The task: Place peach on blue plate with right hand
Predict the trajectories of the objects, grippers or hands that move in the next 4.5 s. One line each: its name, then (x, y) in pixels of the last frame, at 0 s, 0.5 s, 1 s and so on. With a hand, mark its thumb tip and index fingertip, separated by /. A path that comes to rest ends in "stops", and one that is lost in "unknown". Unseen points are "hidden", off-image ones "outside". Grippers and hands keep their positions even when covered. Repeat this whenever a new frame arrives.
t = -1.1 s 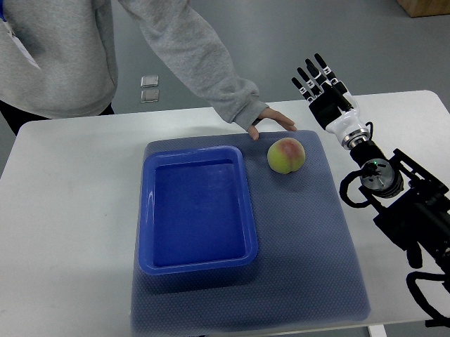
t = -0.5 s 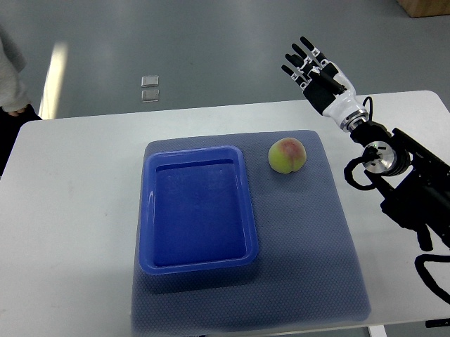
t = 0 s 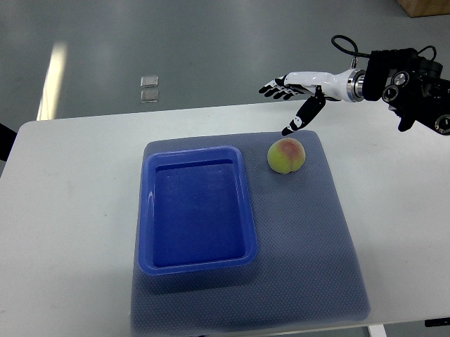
yellow-red peach: (286, 155) (286, 155) (286, 155) (284, 152) (271, 131) (243, 109) (222, 149) (200, 190) (196, 198) (196, 198)
black and white robot right hand: (283, 133)/(259, 91) (296, 155)/(267, 118) (295, 167)/(268, 131) (292, 169)/(268, 134) (277, 148)/(255, 119) (250, 128)/(222, 94) (230, 165)/(199, 130) (210, 202)/(175, 166) (252, 121)/(225, 80) (285, 55)/(265, 11)

